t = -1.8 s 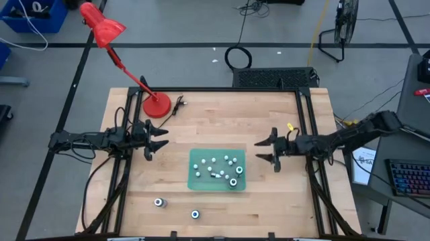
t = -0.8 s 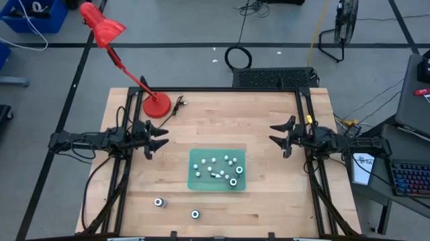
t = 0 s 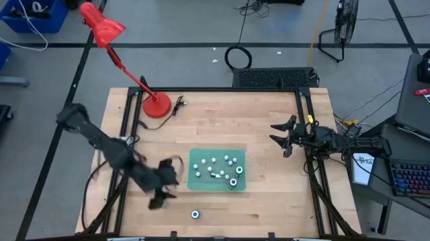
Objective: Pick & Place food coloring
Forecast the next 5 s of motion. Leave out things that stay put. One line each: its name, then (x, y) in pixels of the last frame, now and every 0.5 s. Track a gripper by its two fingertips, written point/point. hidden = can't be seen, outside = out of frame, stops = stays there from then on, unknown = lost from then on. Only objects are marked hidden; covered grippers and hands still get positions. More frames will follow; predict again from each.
robot's left gripper: (181, 185)/(178, 197) (163, 197)/(167, 208) (159, 187)/(164, 197) (154, 196)/(159, 207) (153, 197)/(159, 207) (154, 197)/(159, 206) (158, 198)/(160, 204) (179, 181)/(180, 188) (191, 170)/(191, 176) (192, 176)/(191, 182) (193, 174)/(192, 187)

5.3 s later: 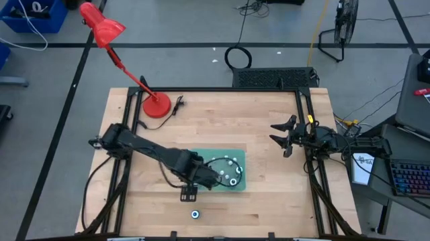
blue food coloring bottle: (196, 214) hidden hidden hidden hidden hidden hidden hidden (212, 197) hidden hidden
robot's left gripper: (192, 173)/(191, 188) (198, 203)/(191, 219) (197, 210)/(191, 224) (199, 207)/(193, 221) (198, 209)/(193, 219) (198, 207)/(194, 217) (198, 208)/(193, 218) (195, 211)/(192, 216) (215, 176)/(214, 183) (212, 173)/(210, 179) (209, 182)/(207, 187)

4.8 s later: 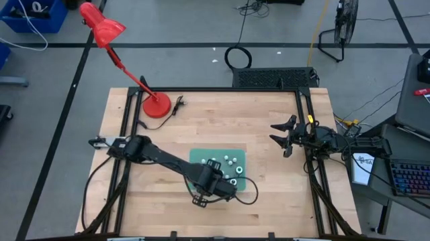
robot's left gripper: (209, 182)/(207, 187) (212, 179)/(208, 191) (217, 169)/(208, 188) (180, 134)/(178, 151) (171, 136)/(169, 151) (169, 132)/(168, 148) stops

